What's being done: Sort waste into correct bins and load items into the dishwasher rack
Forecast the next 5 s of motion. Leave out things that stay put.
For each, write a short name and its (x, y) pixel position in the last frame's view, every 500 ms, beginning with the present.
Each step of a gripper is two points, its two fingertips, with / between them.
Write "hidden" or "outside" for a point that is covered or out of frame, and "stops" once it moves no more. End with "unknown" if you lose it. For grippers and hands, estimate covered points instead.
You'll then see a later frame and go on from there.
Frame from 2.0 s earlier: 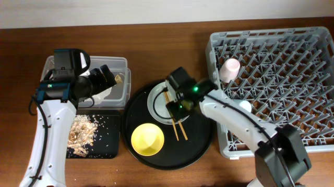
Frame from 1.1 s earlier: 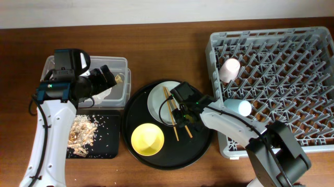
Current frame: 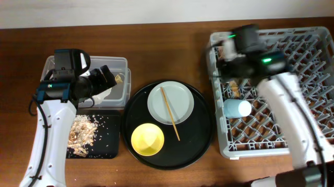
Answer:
wooden chopstick: (230, 72) (252, 84) (245, 94) stops
wooden chopstick: (170, 114) (170, 114) (170, 114) (170, 114) (170, 114) (170, 114) (179, 107) (202, 90) (225, 73) (240, 73) (251, 83)
robot's right gripper: (222, 70)/(223, 70) (257, 78)/(257, 78) (231, 91)/(252, 94) (233, 108)/(256, 114) (229, 95)/(251, 103) (175, 99)/(197, 92) (164, 113)/(170, 110) (170, 114)/(175, 113) (184, 87)/(184, 87) (254, 73)/(254, 73) (229, 75)/(239, 76)

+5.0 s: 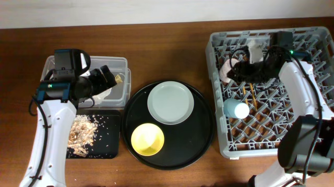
yellow bowl: (148, 139) (148, 139) (148, 139) (155, 126) (174, 92) (214, 63) (257, 57) (260, 69) (261, 78) stops
robot's right gripper: (229, 75)/(239, 76) (148, 139)/(156, 130) (132, 148)/(142, 137) (133, 154)/(138, 147) (139, 147)/(139, 147) (233, 55)/(233, 55) (255, 53)/(255, 53) (282, 63)/(282, 71) (231, 62)/(244, 63) (151, 114)/(160, 106) (153, 117)/(157, 113)

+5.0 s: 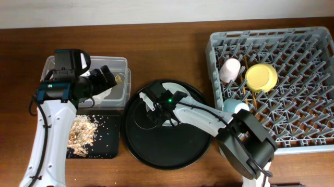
pale grey plate: (169, 104) (169, 104) (171, 102) (171, 102) (190, 97) (269, 66) (292, 38) (296, 36) (285, 44) (278, 19) (282, 28)
robot's right gripper: (153, 117)/(157, 113) (145, 122)/(149, 117) (142, 118)/(146, 114) (151, 120)/(156, 114) (155, 107)/(155, 107) (270, 70)/(270, 70) (304, 35)/(304, 35) (299, 40)/(299, 40) (300, 41)/(300, 41) (287, 17)/(287, 17) (300, 27)/(300, 27)

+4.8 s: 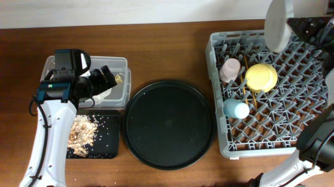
pale grey plate: (279, 23) (287, 37) (286, 44) (283, 68) (282, 73) hidden hidden (283, 74) stops
robot's right gripper: (289, 21)/(289, 21) (295, 34)/(295, 34) (295, 41)/(295, 41) (295, 42)/(294, 42) (266, 13)/(264, 13) (199, 26)/(209, 28) (232, 54)/(260, 47) (246, 55)/(280, 45) (239, 116)/(272, 106) (228, 116)/(255, 111) (228, 116)/(255, 111)

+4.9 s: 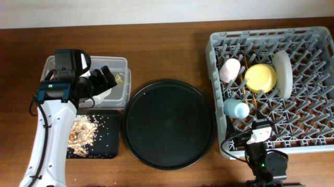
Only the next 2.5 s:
robot's left gripper: (90, 91)/(113, 78) (84, 108)/(109, 94) (87, 108)/(111, 105) (83, 120)/(111, 118) (85, 118)/(114, 120) (85, 118)/(114, 120)

